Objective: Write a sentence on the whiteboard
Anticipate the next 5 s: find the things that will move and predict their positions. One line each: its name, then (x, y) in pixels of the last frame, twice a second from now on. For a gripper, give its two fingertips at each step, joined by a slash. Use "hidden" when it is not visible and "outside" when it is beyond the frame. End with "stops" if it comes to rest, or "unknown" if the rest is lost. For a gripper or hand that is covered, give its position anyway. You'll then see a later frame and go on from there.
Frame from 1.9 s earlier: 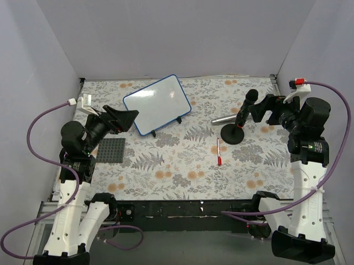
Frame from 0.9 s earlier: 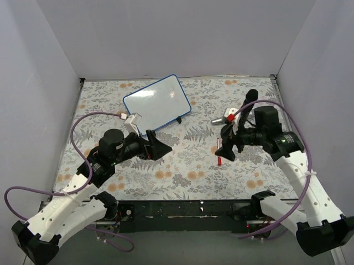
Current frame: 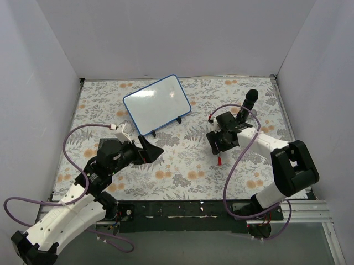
white marker pen: (218, 149) (219, 149) (211, 149) (204, 146) (201, 143) (199, 151) (198, 159) (200, 165) (201, 166) (201, 166) (205, 159)
red marker cap: (220, 161) (223, 159) (217, 158) (209, 156) (204, 154) (197, 162) (191, 170) (191, 174) (192, 176) (192, 176) (194, 167)
robot's left gripper: (149, 151)/(163, 149) (151, 152)/(165, 151) (169, 163)/(180, 160) (190, 159)/(202, 155) (203, 158)/(209, 156) (206, 155)/(208, 155) (191, 172)/(192, 174) (192, 180)/(192, 182) (192, 181)/(193, 183) (192, 181)/(192, 182) (184, 151)/(192, 168)
robot's right gripper: (214, 153)/(225, 148) (218, 149)/(220, 148) (210, 150)/(211, 150) (201, 143)/(202, 143) (200, 142)/(201, 141) (200, 141)/(202, 141) (211, 161)/(207, 145) (206, 173)/(198, 158) (199, 173)/(196, 168) (197, 171)/(197, 170) (203, 159)/(203, 158)

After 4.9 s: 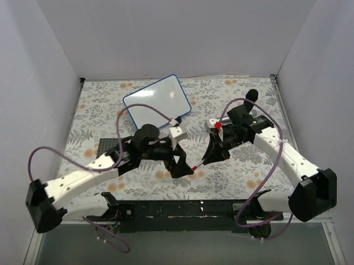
white marker pen: (205, 161) (207, 152) (208, 151) (208, 149) (204, 138) (204, 136) (204, 136) (206, 131) (214, 125) (222, 130) (222, 133)
red marker cap: (194, 168) (195, 158) (196, 157) (196, 156) (196, 150) (196, 149) (196, 149) (193, 152) (188, 160) hidden hidden
robot's left gripper: (186, 156)/(194, 172) (189, 150)/(198, 165) (198, 154)/(202, 165) (200, 160)/(201, 162) (201, 153)/(201, 155) (201, 151)/(202, 153) (201, 150)/(202, 152) (201, 151)/(202, 152) (185, 163)/(186, 165) (167, 156)/(169, 156) (134, 151)/(136, 150)
robot's right gripper: (202, 162)/(201, 161) (205, 152)/(205, 151) (205, 153)/(205, 151) (205, 156)/(204, 149) (202, 146)/(199, 139) (198, 140)/(197, 136) (197, 140)/(196, 139) (198, 139)/(197, 139) (209, 116)/(209, 115) (216, 131)/(217, 129) (218, 133)/(218, 132)

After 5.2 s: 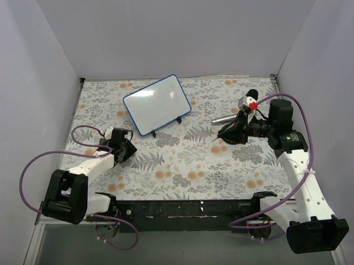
red marker cap: hidden (144, 149) (144, 149) (144, 149) (143, 150) (134, 153) (130, 152) stops
robot's left gripper: (129, 154)/(134, 150) (126, 149)/(141, 139) (138, 140)/(150, 136) (140, 148)/(147, 147) (142, 148)/(144, 148) (130, 152)/(134, 151) (123, 133)/(140, 127) (124, 119)/(133, 112) (132, 111)/(135, 108) (135, 108)/(135, 108) (137, 108)/(137, 107)

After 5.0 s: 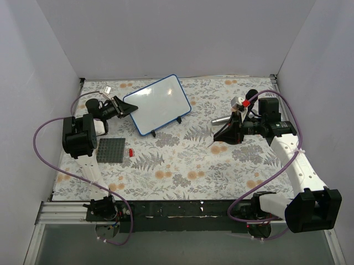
white marker pen: (218, 138) (218, 138) (221, 131) (226, 113) (196, 118) (191, 122) (185, 126) (183, 120) (181, 116) (184, 116) (188, 115)
blue-framed whiteboard: (157, 105) (158, 102) (153, 86) (184, 109) (190, 134) (189, 141) (189, 148) (189, 146) (189, 144) (191, 144) (194, 144)
robot's left gripper: (137, 108)/(138, 107) (138, 105)/(138, 105) (133, 91)/(133, 91) (160, 112)/(160, 111) (171, 133)/(172, 133) (170, 147)/(170, 147) stops
robot's right gripper: (213, 137)/(213, 136) (213, 137)/(213, 136) (216, 131)/(216, 130) (220, 113)/(220, 112) (191, 121)/(191, 119) (181, 121)/(182, 119) (180, 128)/(180, 127) (177, 122)/(178, 121) (175, 118)/(176, 116) (177, 119)/(177, 118) (180, 124)/(180, 122)

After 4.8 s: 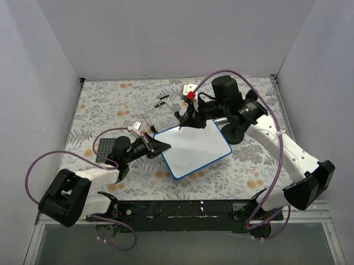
white marker pen: (185, 120) (193, 105) (195, 105) (188, 114) (184, 117) (188, 115) (193, 115) (192, 118) stops
blue-framed whiteboard: (192, 147) (198, 139) (202, 133) (197, 133) (194, 131) (191, 131) (187, 131) stops
robot's left gripper: (170, 146)/(171, 145) (173, 137)/(173, 137) (177, 128)/(177, 127) (172, 134)/(172, 134) (173, 136)/(173, 136) (170, 134)/(170, 133) (166, 138)/(166, 137) stops
robot's right gripper: (179, 124)/(179, 122) (186, 109)/(186, 107) (191, 102)/(191, 101) (179, 118)/(179, 116) (179, 122)/(179, 120) (182, 118)/(182, 117) (188, 117)/(188, 116) (187, 121)/(187, 119) stops

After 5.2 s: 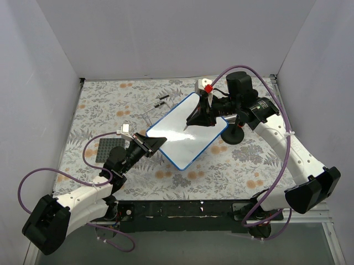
white marker pen: (191, 120) (191, 120) (189, 119) (183, 117) (176, 119) (169, 118) (168, 119) (168, 119) (172, 119) (170, 116) (171, 119)
robot's right gripper: (186, 122)/(186, 120) (186, 122)/(186, 121) (184, 121)/(184, 120) (177, 120)/(177, 118) (169, 122)/(169, 120) (163, 122)/(164, 121) (162, 123)/(162, 122) (162, 123)/(162, 121) (167, 125)/(167, 123) (163, 118)/(163, 116) (166, 124)/(166, 122)

